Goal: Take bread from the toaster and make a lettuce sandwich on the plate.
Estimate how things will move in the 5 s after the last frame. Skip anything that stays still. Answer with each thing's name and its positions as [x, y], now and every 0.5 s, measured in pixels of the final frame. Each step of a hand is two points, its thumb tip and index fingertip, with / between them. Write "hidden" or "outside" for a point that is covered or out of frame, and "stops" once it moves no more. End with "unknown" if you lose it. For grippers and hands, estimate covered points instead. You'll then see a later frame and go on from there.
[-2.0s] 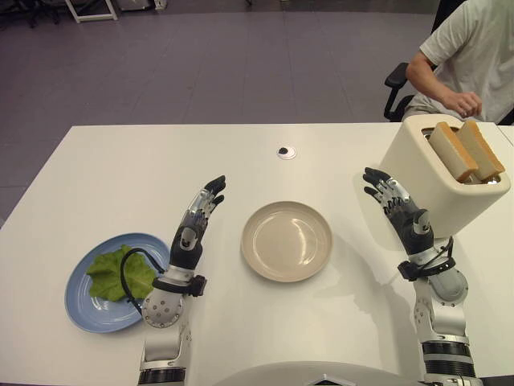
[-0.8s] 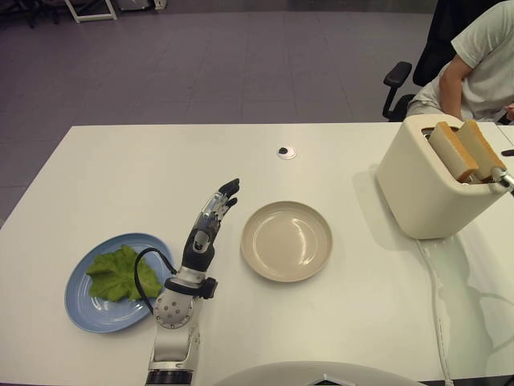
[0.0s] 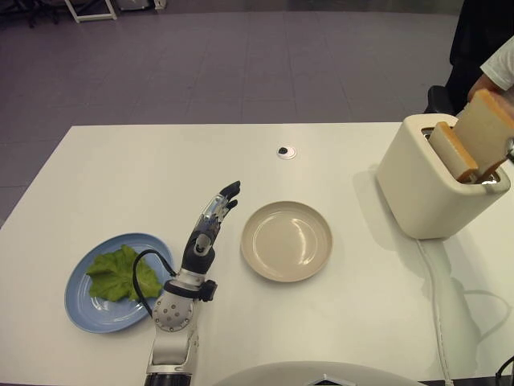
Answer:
white bread slice: [483, 135] [377, 162] [306, 209] [286, 235] [287, 238] stops
green lettuce leaf: [123, 274] [123, 274] [123, 274] [123, 274] [123, 274] [123, 274] [123, 274] [124, 275] [128, 276] [128, 272] [162, 258]
left robot hand: [203, 240]/[239, 183] [205, 237]/[242, 179] [208, 233]/[244, 176] [203, 230]/[232, 173] [191, 228]/[208, 168] [179, 226]/[185, 164] [143, 258]/[132, 216] [114, 281]/[97, 255] [104, 277]/[99, 255] [96, 268]/[97, 248] [135, 247]/[138, 230]
right robot hand: [508, 150]/[512, 130] [395, 156]/[399, 133] [313, 201]/[311, 182] [308, 229]/[293, 204] [341, 228]/[311, 186] [373, 226]/[329, 169] [375, 234]/[329, 178] [371, 240]/[326, 187] [371, 240]/[325, 186] [371, 239]/[327, 186] [372, 231]/[333, 180]

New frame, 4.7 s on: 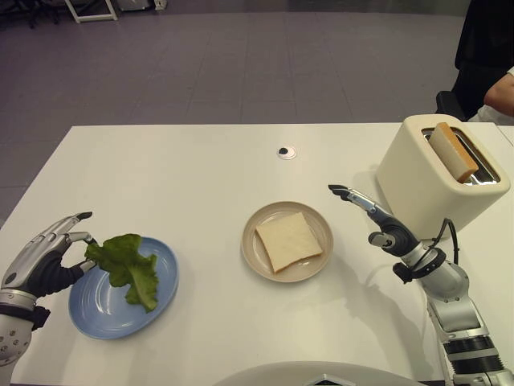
white bread slice: [450, 155] [450, 155] [450, 155] [450, 155] [450, 155] [450, 155] [450, 155] [448, 154] [449, 153] [449, 153] [462, 138]
green lettuce leaf: [127, 269] [186, 251] [244, 233] [264, 231] [273, 232] [283, 232] stops
left robot hand: [94, 262]/[96, 244] [162, 237]/[167, 222] [230, 212]/[238, 200] [250, 194]/[257, 177] [257, 177]/[262, 155] [264, 161]/[267, 132] [194, 240]/[230, 183] [210, 249]/[239, 188] [222, 247]/[243, 191] [233, 249]/[248, 193] [235, 249]/[249, 194]
right robot hand: [370, 238]/[328, 187] [374, 226]/[336, 176] [377, 214]/[344, 166] [379, 211]/[346, 159] [381, 210]/[346, 154] [383, 210]/[346, 148] [473, 144]/[489, 101] [456, 157]/[462, 139] [443, 163]/[461, 137] [444, 161]/[458, 138] [467, 140]/[480, 118]

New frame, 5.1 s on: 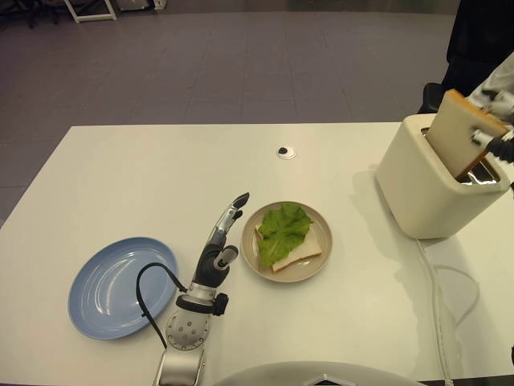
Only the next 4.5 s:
white bread slice: [288, 241] [288, 241] [287, 242] [287, 242] [284, 242] [280, 240] [280, 240] [279, 224] [277, 208] [276, 195]
white bread slice: [465, 134] [432, 102] [358, 173] [299, 229] [293, 229] [287, 230] [287, 230] [286, 214] [285, 198] [284, 185]
green lettuce leaf: [283, 232] [283, 232] [281, 233] [279, 234] [273, 232] [268, 232] [267, 232] [266, 216] [266, 200] [266, 187]
beige plate: [287, 241] [287, 241] [287, 242] [287, 242] [285, 242] [282, 240] [281, 240] [280, 224] [279, 207] [279, 194]
left robot hand: [235, 249]/[249, 194] [236, 247]/[248, 191] [237, 244]/[249, 189] [239, 243]/[249, 187] [241, 245]/[251, 189] [243, 259]/[252, 212] [247, 326]/[248, 321] [232, 302]/[241, 271] [217, 277]/[234, 221] [206, 258]/[228, 182]
right robot hand: [473, 134]/[486, 113] [453, 89]/[451, 67] [372, 160]/[364, 143] [305, 214]/[295, 201] [300, 211]/[285, 191] [307, 227]/[288, 205] [364, 314]/[356, 311] [382, 285]/[360, 261] [400, 255]/[364, 211] [414, 231]/[367, 171]

